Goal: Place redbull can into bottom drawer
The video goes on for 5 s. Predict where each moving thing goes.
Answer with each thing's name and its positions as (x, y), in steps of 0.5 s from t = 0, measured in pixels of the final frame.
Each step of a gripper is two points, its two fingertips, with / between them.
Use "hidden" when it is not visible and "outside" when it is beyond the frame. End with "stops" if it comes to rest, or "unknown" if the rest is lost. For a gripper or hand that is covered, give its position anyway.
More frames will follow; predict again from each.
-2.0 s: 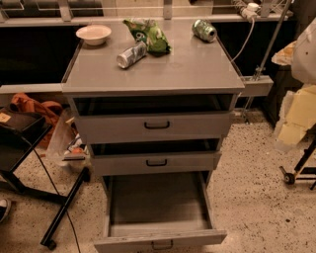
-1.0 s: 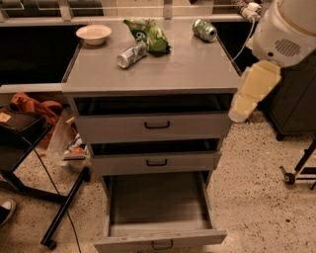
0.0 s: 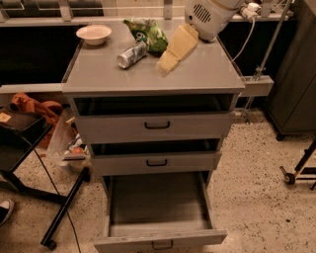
robot gripper with yellow fingers: (160, 73)/(194, 33) (152, 69)/(189, 37) (144, 66)/(184, 41) (135, 62)/(180, 45) (126, 57)/(176, 50) (119, 53)/(174, 53) (118, 52)/(173, 54) (106, 47)/(160, 54) (95, 43)/(150, 55) (95, 44)/(148, 57) (99, 48)/(149, 60)

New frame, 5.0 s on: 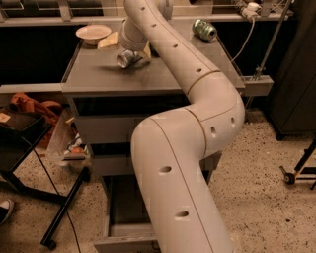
silver Red Bull can: (132, 55) (132, 55) (132, 55) (132, 55) (132, 55) (131, 55) (129, 55) (130, 54) (137, 52) (143, 52) (149, 54)
robot gripper with yellow fingers: (99, 48)/(149, 60) (99, 48)/(149, 60) (100, 48)/(150, 60) (100, 48)/(150, 59) (100, 47)/(150, 58) (109, 51)/(148, 59) (118, 53)/(139, 56) (121, 52)/(139, 54) (128, 50)/(146, 52) (135, 49)/(153, 52) (140, 50)/(159, 54)

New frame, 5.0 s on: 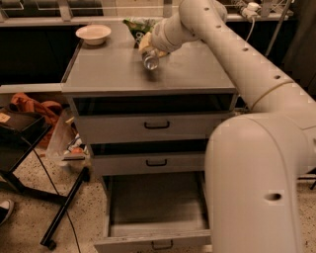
silver Red Bull can: (149, 54) (158, 61) (161, 64) (161, 67) (166, 74) (179, 100) (181, 131) (173, 149) (164, 167) (163, 176) (162, 186)
robot gripper with yellow fingers: (140, 50)/(159, 54) (149, 59)/(168, 61) (151, 63)/(170, 64) (152, 66)/(170, 67) (156, 72)/(175, 74) (168, 98)/(187, 101) (170, 129)/(190, 132) (163, 146)/(181, 150) (155, 163)/(172, 168) (155, 172)/(171, 179) (155, 181)/(170, 189)

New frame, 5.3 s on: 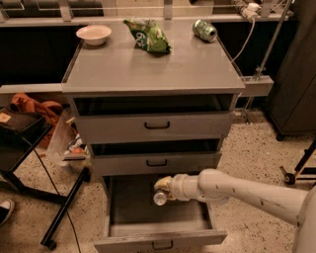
silver Red Bull can: (161, 192) (163, 200) (162, 211) (162, 207) (161, 204) (160, 205) (159, 207) (158, 208) (157, 210) (157, 214) (157, 216)
robot gripper with yellow fingers: (155, 187)/(169, 195) (157, 196)/(170, 204) (156, 208)/(169, 215) (156, 204)/(169, 210) (155, 201)/(169, 206) (154, 203)/(167, 206) (152, 204)/(166, 207) (151, 206)/(165, 209) (150, 207)/(164, 210) (144, 201)/(170, 213) (143, 199)/(172, 214)

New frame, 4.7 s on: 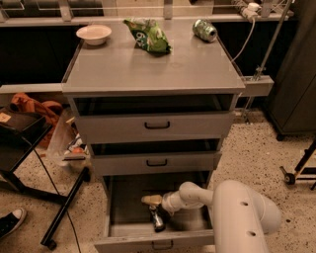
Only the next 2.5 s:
robot gripper with yellow fingers: (142, 200)/(171, 214) (143, 199)/(172, 214) (149, 197)/(176, 210) (158, 194)/(182, 205) (162, 197)/(185, 206) (162, 200)/(186, 209)

